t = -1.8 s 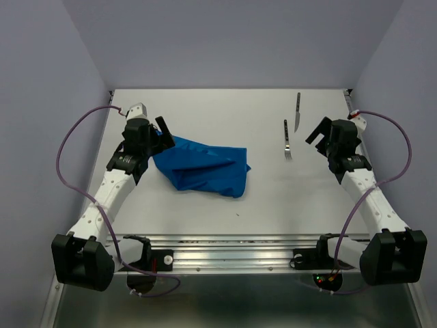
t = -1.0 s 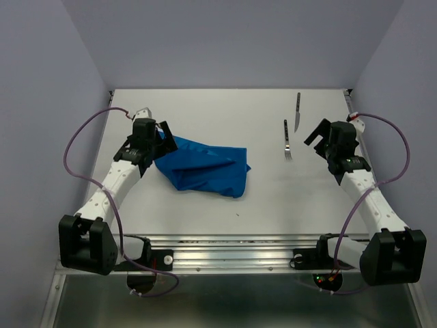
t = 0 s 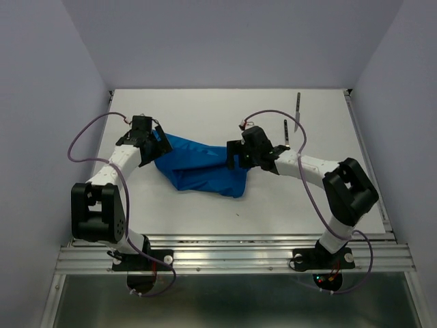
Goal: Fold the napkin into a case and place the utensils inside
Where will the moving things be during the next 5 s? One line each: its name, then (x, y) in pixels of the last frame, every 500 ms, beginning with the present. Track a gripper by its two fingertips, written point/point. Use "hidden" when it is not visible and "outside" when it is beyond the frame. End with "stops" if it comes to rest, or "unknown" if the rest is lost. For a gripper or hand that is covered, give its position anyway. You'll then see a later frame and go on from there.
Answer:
blue cloth napkin: (202, 167) (202, 167) (206, 166) (220, 162) (231, 163) (232, 163) (233, 164) (222, 132) (219, 112) (219, 115) (221, 148)
robot's left gripper: (150, 160)/(169, 151) (152, 162)/(170, 152) (150, 161)/(166, 151) (154, 159)/(170, 149) (159, 153)/(175, 143) (184, 127)/(200, 120) (199, 130)/(201, 130) (188, 103)/(188, 103) (159, 59)/(159, 59) (139, 70)/(139, 70) (161, 106)/(161, 106)
robot's right gripper: (227, 163)/(245, 161) (223, 159)/(234, 156) (232, 153)/(232, 153) (252, 140)/(252, 140) (266, 151)/(266, 151) (262, 157)/(262, 157) (263, 158)/(263, 158) (270, 133)/(270, 133) (282, 87)/(282, 87) (312, 74)/(312, 74) (285, 80)/(285, 80)

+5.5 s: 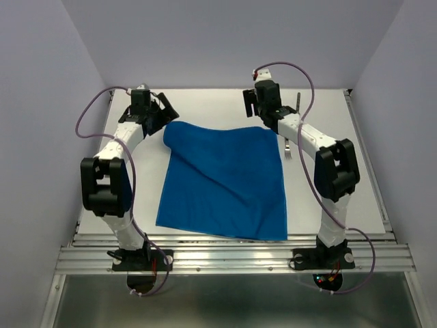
blue cloth napkin: (224, 181) (224, 181) (223, 179) (223, 172) (224, 159) stops
robot's left gripper: (162, 126)/(178, 115) (166, 134)/(181, 124) (183, 161)/(195, 154) (184, 155)/(196, 147) (180, 144)/(193, 135) (164, 148)/(179, 139) (155, 195)/(170, 184) (157, 200)/(170, 189) (165, 195)/(168, 191) (168, 193)/(168, 193) (167, 192)/(167, 192)
robot's right gripper: (252, 106)/(271, 102) (254, 115)/(267, 115) (270, 152)/(275, 153) (270, 148)/(274, 148) (263, 126)/(268, 127) (261, 118)/(273, 120) (264, 140)/(283, 144) (270, 147)/(285, 151) (274, 152)/(289, 156) (277, 171)/(291, 177) (282, 190)/(296, 199)

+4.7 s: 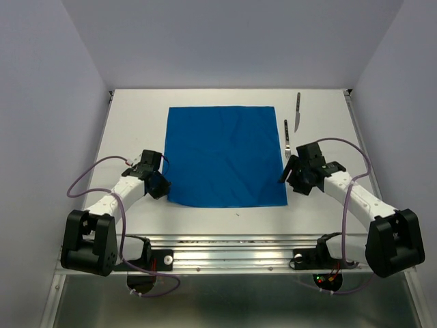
blue cloth napkin: (224, 157) (224, 157) (224, 157) (224, 156) (223, 152) (224, 133) (223, 132) (222, 159) (220, 175) (217, 169) (215, 155)
robot's left gripper: (167, 192)/(167, 192) (168, 192)/(168, 192) (169, 191)/(169, 191) (169, 191)/(169, 191) (169, 191)/(169, 191) (163, 127)/(163, 127) (135, 95)/(135, 95) (114, 117)/(114, 117) (154, 125)/(154, 125) (161, 130)/(161, 130) (159, 116)/(159, 116)
robot's right gripper: (279, 181)/(293, 189) (283, 198)/(294, 206) (278, 194)/(287, 201) (280, 196)/(284, 198) (281, 198)/(281, 198) (292, 123)/(292, 123) (322, 78)/(322, 78) (342, 97)/(342, 97) (295, 111)/(295, 111) (270, 111)/(270, 111) (268, 101)/(268, 101)

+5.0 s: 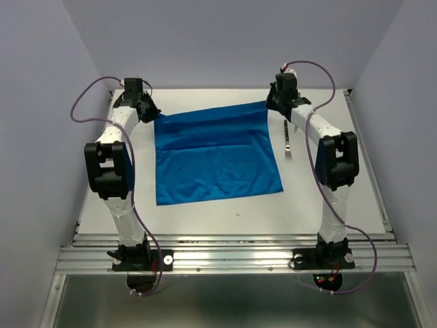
blue cloth napkin: (215, 154) (216, 165) (216, 171) (216, 172) stops
robot's left gripper: (159, 117)/(159, 117) (158, 141)/(158, 141) (161, 173)/(161, 173) (160, 176)/(160, 176) (158, 180)/(158, 180) (158, 182)/(158, 182) (158, 183)/(158, 183) (157, 184)/(157, 184) (156, 184)/(156, 184) (151, 192)/(165, 179) (154, 171)/(160, 166)
robot's right gripper: (268, 102)/(268, 102) (274, 129)/(274, 129) (272, 162)/(272, 162) (273, 161)/(273, 161) (273, 172)/(273, 172) (273, 177)/(273, 177) (274, 181)/(274, 181) (275, 178)/(275, 178) (275, 178)/(275, 178) (270, 178)/(281, 184) (270, 164)/(275, 167)

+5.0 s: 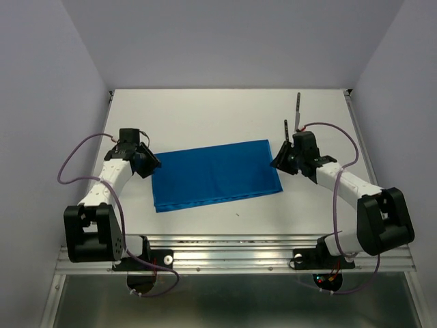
blue cloth napkin: (215, 175) (216, 175) (227, 170) stops
robot's left gripper: (154, 171)/(160, 166) (167, 175)/(171, 171) (181, 164)/(186, 161) (162, 169)/(170, 165) (164, 191)/(168, 188) (162, 190)/(168, 186) (165, 187)/(165, 187) (165, 185)/(165, 185) (166, 181)/(166, 181) stops
robot's right gripper: (270, 164)/(275, 167) (268, 173)/(269, 174) (279, 176)/(279, 176) (277, 164)/(280, 165) (275, 165)/(278, 166) (275, 165)/(278, 166) (274, 165)/(278, 166) (277, 170)/(283, 173) (284, 186)/(291, 189) (282, 189)/(288, 191) (284, 189)/(285, 190)

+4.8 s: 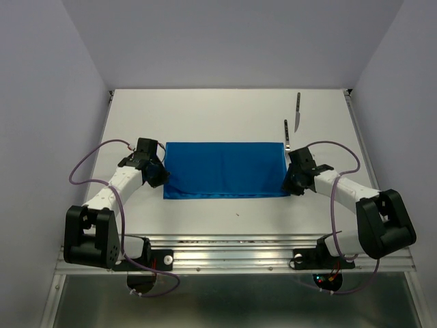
robot's left gripper: (167, 181)/(167, 181) (167, 181)/(167, 181) (165, 171)/(165, 171) (171, 189)/(171, 189) (170, 188)/(170, 188) (167, 184)/(167, 184) (160, 184)/(173, 174) (186, 161)/(192, 158) (208, 152)/(212, 150) (211, 148)/(215, 146) (210, 148)/(214, 146)
robot's right gripper: (282, 189)/(286, 191) (285, 187)/(285, 187) (289, 172)/(289, 172) (290, 183)/(290, 183) (290, 184)/(290, 184) (290, 184)/(290, 184) (285, 179)/(297, 184) (264, 155)/(267, 156) (229, 145)/(230, 145) (227, 144)/(228, 145) (256, 142)/(257, 142)

